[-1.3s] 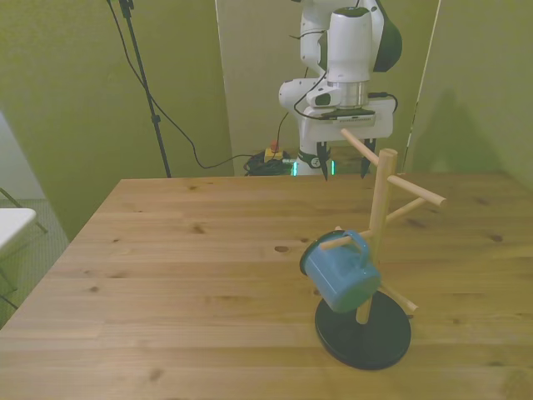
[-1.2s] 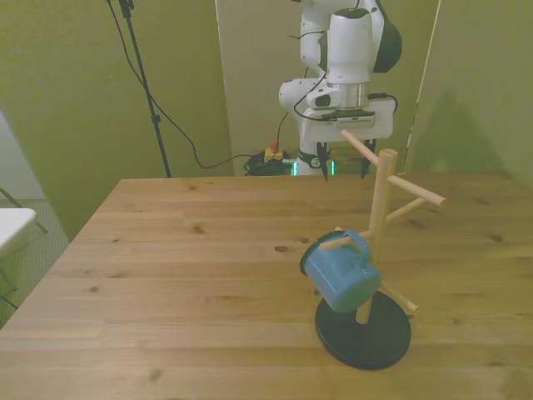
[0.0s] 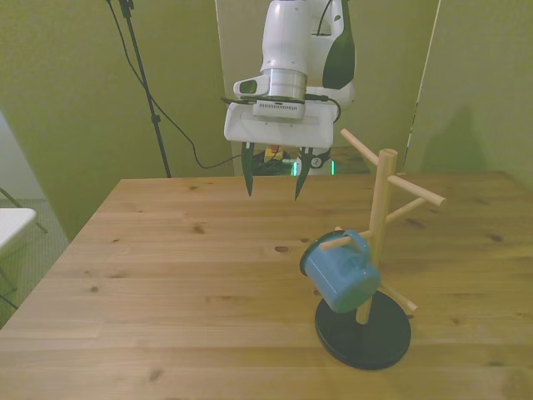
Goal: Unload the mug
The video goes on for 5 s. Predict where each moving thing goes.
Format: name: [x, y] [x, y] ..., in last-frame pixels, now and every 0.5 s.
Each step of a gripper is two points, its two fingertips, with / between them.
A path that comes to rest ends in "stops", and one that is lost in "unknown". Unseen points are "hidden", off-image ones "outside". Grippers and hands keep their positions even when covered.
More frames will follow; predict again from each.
blue mug: [341, 271] [341, 271] [340, 270] [339, 270] [339, 270] [340, 269] [331, 264] [310, 259] [288, 253] [295, 229] [302, 205]
gripper: [254, 192]/[295, 196] [244, 216]/[293, 218] [265, 260]/[320, 258] [280, 285]/[336, 280] [279, 287]/[335, 281] [305, 289]/[331, 285] [312, 281]/[317, 280] [304, 266]/[304, 266] [255, 262]/[255, 262] [200, 242]/[200, 242] [287, 212]/[287, 212]

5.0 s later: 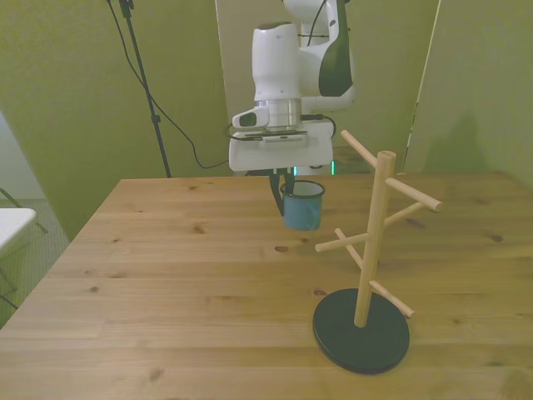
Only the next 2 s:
blue mug: [302, 205] [325, 217] [323, 222] stops
gripper: [287, 212]/[287, 212] [308, 223]/[308, 223] [307, 229]/[307, 229] [305, 229]/[306, 228] [293, 222]/[313, 220]

